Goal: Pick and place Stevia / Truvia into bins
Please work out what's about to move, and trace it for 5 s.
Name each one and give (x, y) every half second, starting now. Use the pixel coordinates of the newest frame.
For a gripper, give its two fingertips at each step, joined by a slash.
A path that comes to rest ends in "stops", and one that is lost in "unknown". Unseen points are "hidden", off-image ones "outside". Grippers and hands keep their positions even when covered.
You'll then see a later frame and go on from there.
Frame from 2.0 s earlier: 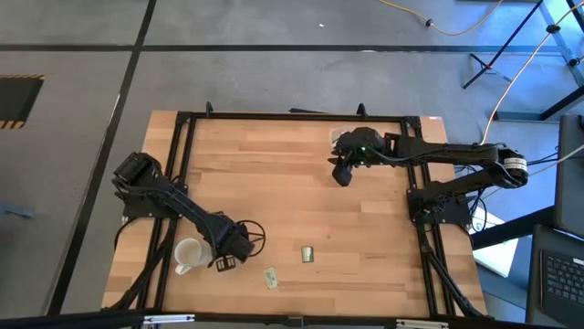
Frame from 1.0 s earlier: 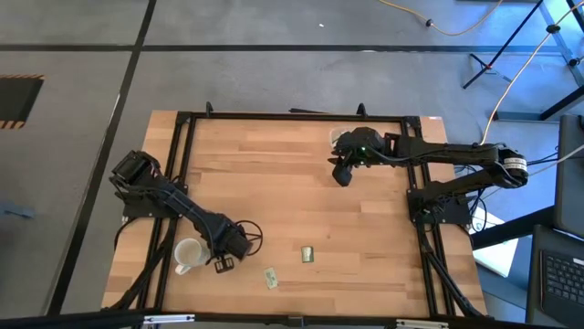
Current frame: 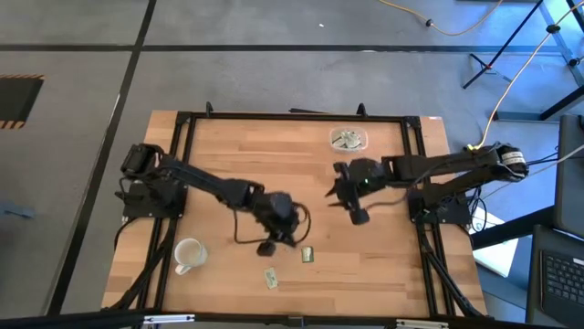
green sweetener packet: hidden (308, 231) (312, 229) (314, 225) (316, 222) (316, 222) (323, 211) (335, 153) hidden hidden hidden
robot's left gripper: (294, 246)/(294, 246) (312, 231)/(311, 231) (315, 228)/(315, 228) (316, 223)/(316, 223) (317, 219)/(317, 219) (317, 219)/(317, 220) (311, 212)/(306, 217) (291, 191)/(289, 197) (290, 188)/(289, 194) (288, 190)/(286, 196) (288, 196)/(286, 202)
robot's right gripper: (328, 205)/(325, 197) (323, 226)/(319, 217) (321, 227)/(316, 217) (322, 228)/(317, 219) (322, 228)/(318, 218) (319, 221)/(319, 221) (322, 213)/(322, 212) (339, 156)/(339, 156) (346, 138)/(346, 138) (345, 140)/(346, 139) (346, 130)/(350, 126)

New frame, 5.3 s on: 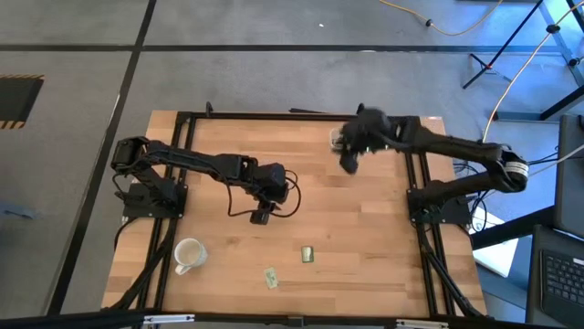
green sweetener packet: (308, 254) (308, 254) (308, 254) (307, 254) (306, 251) (308, 246) (322, 210) (339, 161) hidden hidden hidden
robot's left gripper: (282, 204)/(280, 208) (269, 212)/(269, 215) (286, 220)/(285, 223) (292, 224)/(291, 227) (292, 224)/(291, 227) (292, 224)/(291, 227) (291, 224)/(290, 227) stops
robot's right gripper: (333, 148)/(335, 142) (316, 219)/(314, 211) (311, 245)/(309, 238) (309, 250)/(307, 243) (310, 248)/(309, 245) (309, 245)/(309, 245) (320, 213)/(320, 213) (348, 146)/(348, 146) (348, 133)/(348, 133) (347, 140)/(348, 139) (345, 135)/(351, 130)

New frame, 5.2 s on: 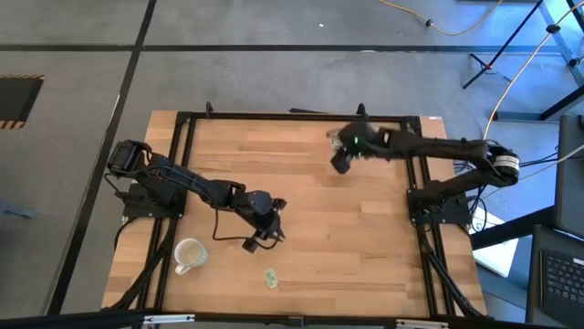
pale green sweetener packet: (271, 278) (271, 278) (271, 278) (271, 278) (270, 276) (270, 269) (280, 241) (295, 201) (299, 185) (305, 184) (305, 183)
robot's left gripper: (285, 238)/(283, 241) (277, 258)/(272, 264) (276, 270)/(272, 275) (273, 266)/(270, 270) (267, 266)/(265, 268) (266, 265)/(266, 265) (282, 235)/(282, 235) (292, 191)/(292, 191) (294, 181)/(294, 181) (299, 179)/(299, 179) (299, 179)/(299, 179)
robot's right gripper: (335, 149)/(341, 142) (316, 186)/(320, 178) (314, 185)/(318, 177) (315, 186)/(318, 177) (315, 186)/(319, 177) (315, 186)/(319, 177) (315, 188)/(318, 180) (313, 194)/(314, 184) (308, 193)/(310, 182) (306, 190)/(308, 180) (306, 186)/(307, 183)

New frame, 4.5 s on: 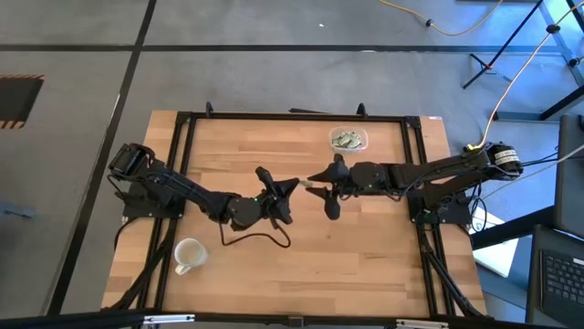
pale green sweetener packet: (305, 184) (305, 183) (304, 181) hidden hidden hidden (348, 138) stops
robot's left gripper: (299, 179)/(299, 179) (299, 179)/(299, 179) (295, 175)/(297, 179) (288, 201)/(288, 208) (284, 187)/(284, 193) (283, 184)/(284, 189) (280, 175)/(280, 180) (247, 164)/(247, 169) (229, 158)/(229, 163) (226, 156)/(227, 160) (225, 155)/(226, 159)
robot's right gripper: (306, 190)/(308, 180) (306, 186)/(307, 183) (307, 184)/(307, 183) (337, 152)/(337, 152) (350, 138)/(350, 138) (347, 143)/(347, 143) (359, 134)/(366, 130) (356, 148)/(362, 142) (364, 152)/(369, 146) (371, 155)/(376, 149) (375, 155)/(380, 149)

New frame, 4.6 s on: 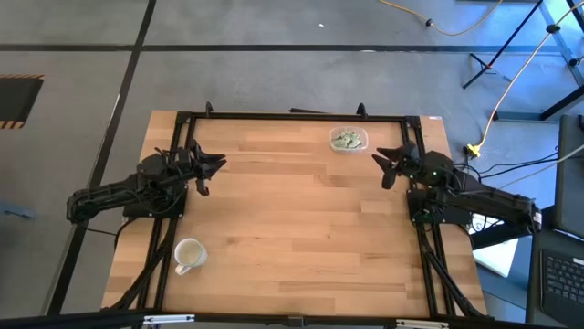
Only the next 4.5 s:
robot's left gripper: (226, 156)/(227, 160) (225, 154)/(226, 158) (227, 155)/(228, 159) (228, 156)/(229, 160) (221, 144)/(223, 148) (217, 140)/(220, 143) stops

